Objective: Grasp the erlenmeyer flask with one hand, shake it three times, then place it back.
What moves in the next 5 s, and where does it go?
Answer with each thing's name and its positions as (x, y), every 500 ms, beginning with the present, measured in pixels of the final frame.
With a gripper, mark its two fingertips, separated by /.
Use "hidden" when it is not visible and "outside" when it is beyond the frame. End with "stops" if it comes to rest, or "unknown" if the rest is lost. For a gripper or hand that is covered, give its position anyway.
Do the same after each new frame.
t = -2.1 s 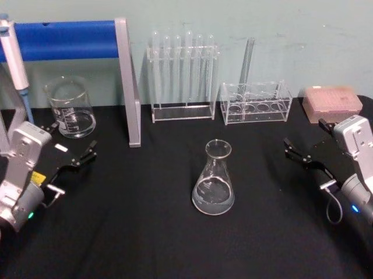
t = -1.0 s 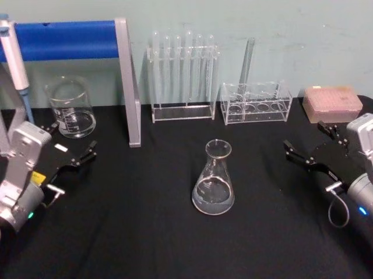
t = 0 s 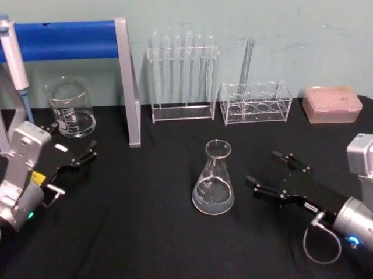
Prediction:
glass erlenmeyer flask: (214, 181) (214, 181) (214, 181) (214, 181) (214, 181) (214, 181) (214, 181) (214, 181) (214, 181) (214, 181) (221, 164)
robot's right gripper: (250, 180)/(274, 156) (225, 182)/(246, 157) (213, 175)/(233, 150) (209, 174)/(228, 148) (206, 174)/(225, 148) (205, 171)/(225, 147) (206, 171)/(225, 147) (206, 170)/(224, 148) (210, 164)/(220, 153) (211, 164)/(220, 153) (214, 152)/(223, 141)

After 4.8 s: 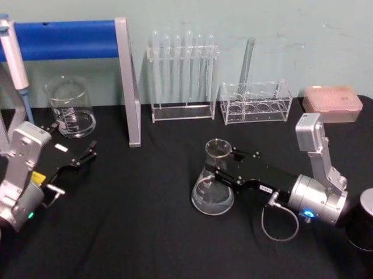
glass erlenmeyer flask: (214, 180) (232, 139) (248, 119) (246, 115) (212, 129) (182, 143) (220, 122) (284, 104) (268, 113) (198, 137) (188, 141)
robot's right gripper: (210, 163)/(219, 152) (232, 117)/(244, 109) (256, 94)/(271, 87) (253, 92)/(267, 85) (207, 109)/(219, 99) (174, 128)/(185, 115) (222, 97)/(235, 89) (299, 81)/(315, 77) (274, 89)/(290, 83) (190, 122)/(201, 110) (182, 123)/(193, 110)

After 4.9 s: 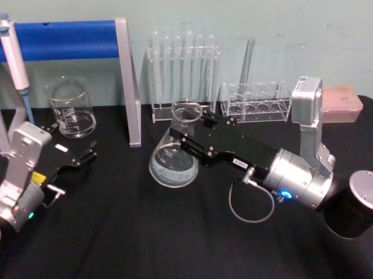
glass erlenmeyer flask: (176, 148) (237, 116) (300, 108) (255, 118) (203, 135) (194, 136) (249, 121) (285, 113) (257, 123) (214, 135) (213, 137)
robot's right gripper: (175, 128)/(186, 115) (240, 95)/(254, 87) (305, 87)/(322, 82) (274, 91)/(289, 84) (198, 117)/(210, 105) (191, 118)/(203, 106) (257, 91)/(272, 84) (305, 90)/(321, 85) (245, 106)/(259, 98) (213, 114)/(225, 104) (214, 113)/(226, 104)

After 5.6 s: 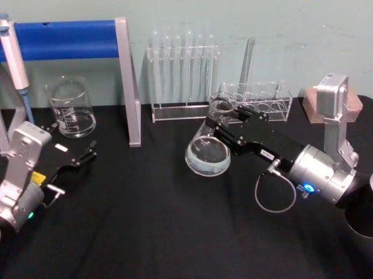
glass erlenmeyer flask: (212, 138) (209, 153) (209, 165) (208, 173) (208, 175) stops
robot's right gripper: (211, 119)/(223, 109) (208, 135)/(219, 124) (206, 150)/(216, 139) (205, 156)/(214, 145) (205, 158)/(214, 147) (204, 159)/(213, 148) stops

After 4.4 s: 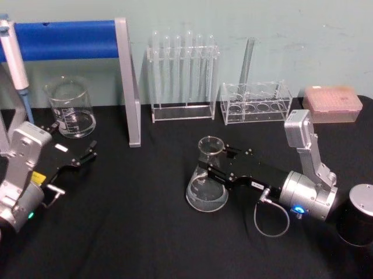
robot's right gripper: (203, 161)/(213, 150) (203, 161)/(213, 150) (201, 163)/(214, 148) (198, 168)/(218, 144) (198, 168)/(218, 144) (198, 170)/(218, 145) (206, 175)/(226, 149) (235, 165)/(258, 141) (261, 122)/(291, 105) (268, 117)/(300, 105) (264, 138)/(294, 128)

